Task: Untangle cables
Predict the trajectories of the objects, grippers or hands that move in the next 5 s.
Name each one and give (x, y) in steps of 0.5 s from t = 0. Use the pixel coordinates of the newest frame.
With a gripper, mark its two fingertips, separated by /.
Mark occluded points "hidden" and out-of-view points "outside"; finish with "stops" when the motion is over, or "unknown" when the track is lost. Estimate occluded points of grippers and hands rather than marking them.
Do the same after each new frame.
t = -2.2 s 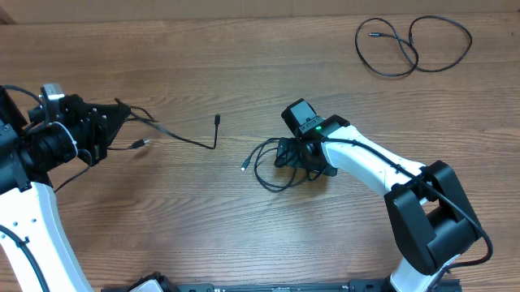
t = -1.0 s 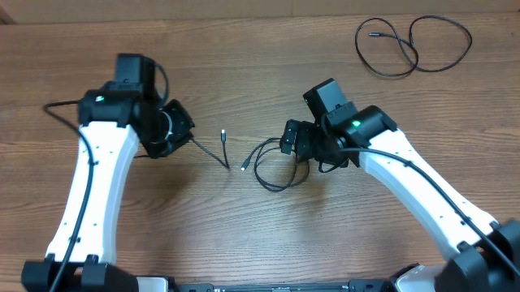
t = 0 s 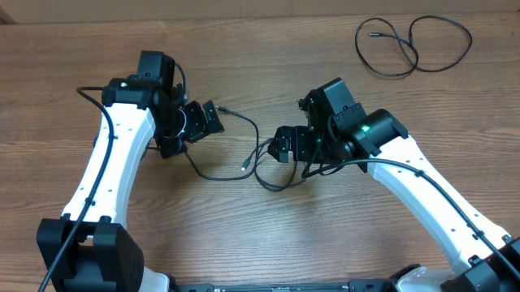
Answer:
black cable with large USB plug: (179, 147) (179, 147) (179, 147) (179, 147) (179, 147) (179, 147) (179, 147) (180, 146) (178, 143) (161, 131) (143, 118)
robot's left gripper: (189, 147)/(223, 128) (202, 146)/(235, 136) (208, 171)/(242, 166) (214, 191)/(234, 170) (209, 194)/(220, 175) (203, 191)/(214, 174) (202, 193)/(212, 177) (209, 180)/(209, 180) (213, 148)/(213, 147) (181, 121)/(181, 120) (154, 127)/(155, 125)
robot's right gripper: (273, 151)/(309, 152) (278, 139)/(316, 145) (278, 139)/(316, 144) (279, 140)/(317, 146) stops

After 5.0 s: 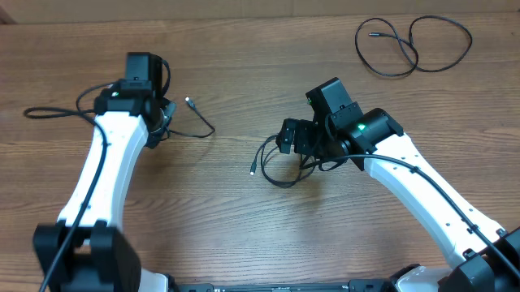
black cable with large USB plug: (143, 118) (151, 111) (153, 113) (155, 116) stops
thin black cable with small plugs: (283, 161) (283, 161) (283, 161) (283, 161) (283, 161) (283, 161) (282, 161) (271, 162) (252, 161) (249, 154) (261, 143)
robot's left gripper: (154, 127)/(155, 125) (145, 147)/(172, 118) (132, 92)/(166, 60) (136, 117)/(174, 89) (168, 134)/(208, 115) (166, 134)/(205, 114) (164, 134)/(202, 113) (164, 134)/(202, 114) (181, 128)/(219, 114) (196, 125)/(228, 117) (225, 137)/(253, 137)
robot's right gripper: (281, 142)/(318, 148) (281, 143)/(319, 149) (279, 138)/(317, 144) (271, 144)/(307, 152) (267, 152)/(287, 156) (257, 162)/(278, 166) (271, 172)/(273, 173) (261, 147)/(261, 147) (253, 148)/(253, 148) (254, 138)/(254, 138) (257, 125)/(257, 125)

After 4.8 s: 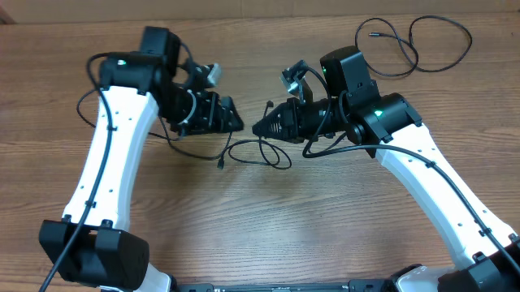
thin black cable with small plugs: (258, 148) (266, 137) (269, 134) (266, 136) (249, 140) (247, 144) (253, 145) (273, 135) (302, 118) (307, 116) (303, 121)
robot's left gripper: (216, 130)/(244, 127) (221, 141)/(248, 141) (224, 145)/(250, 144) (232, 156)/(248, 154) (213, 166)/(228, 164) (192, 165)/(210, 161) (179, 166)/(197, 160) (177, 166)/(197, 160) (161, 161)/(178, 155) (165, 162)/(199, 149) (166, 161)/(205, 145)
robot's right gripper: (256, 131)/(256, 131) (270, 115)/(270, 115) (278, 106)/(278, 106) (279, 105)/(279, 105) (279, 105)/(279, 105) (303, 118)/(303, 118) (335, 121)/(335, 121) (361, 124)/(361, 124) (380, 123)/(381, 124) (367, 129)/(367, 129) (341, 132)/(341, 132)

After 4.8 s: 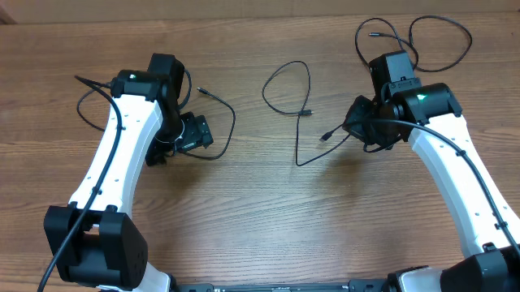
robot's left gripper: (166, 161)/(204, 146) (166, 161)/(205, 145) (175, 165)/(214, 149) (175, 163)/(219, 151) (167, 181)/(215, 171) (170, 175)/(217, 165) (175, 176)/(222, 168) (161, 201)/(209, 196) (166, 212)/(210, 209) stops
robot's right gripper: (351, 131)/(351, 131) (329, 137)/(329, 137) (341, 134)/(341, 134) (344, 132)/(344, 132) (344, 131)/(344, 131) (344, 131)/(344, 131) (344, 131)/(344, 131) (344, 130)/(344, 130) (344, 130)/(344, 130) (346, 127)/(346, 127) (348, 126)/(348, 126)

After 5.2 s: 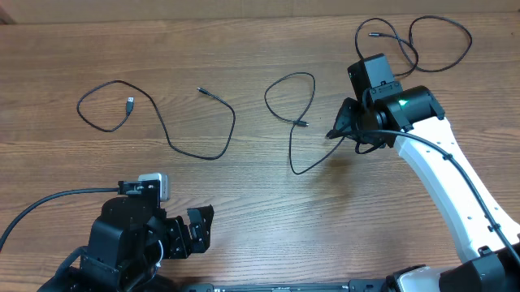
thin black cable with small plugs: (303, 122) (305, 123) (312, 122) (319, 121) (338, 117) (375, 107) (405, 99) (412, 101) (418, 103) (424, 112) (434, 115)
robot's right gripper: (350, 129)/(350, 129) (359, 134)/(359, 134) (359, 136)/(359, 136) (371, 130)/(371, 130) (422, 104)/(422, 104) (450, 75)/(450, 75) outside (488, 62)/(488, 62) (478, 56)/(478, 56) (494, 72)/(498, 75) (468, 77)/(494, 94)

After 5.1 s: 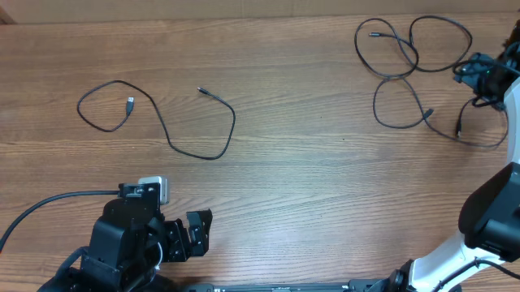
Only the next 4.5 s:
thin black cable with small plugs: (435, 116) (435, 116) (435, 116) (435, 116) (435, 117) (434, 121) (433, 127) (432, 130) (430, 133) (430, 134)
robot's right gripper: (458, 74)/(484, 92) (404, 88)/(431, 104) (368, 100)/(393, 106) (374, 111)/(386, 114) (367, 113)/(377, 115) (373, 120)/(373, 120) (368, 133)/(368, 133) (357, 132)/(381, 138) (418, 96)/(451, 119) (475, 136)/(495, 170)

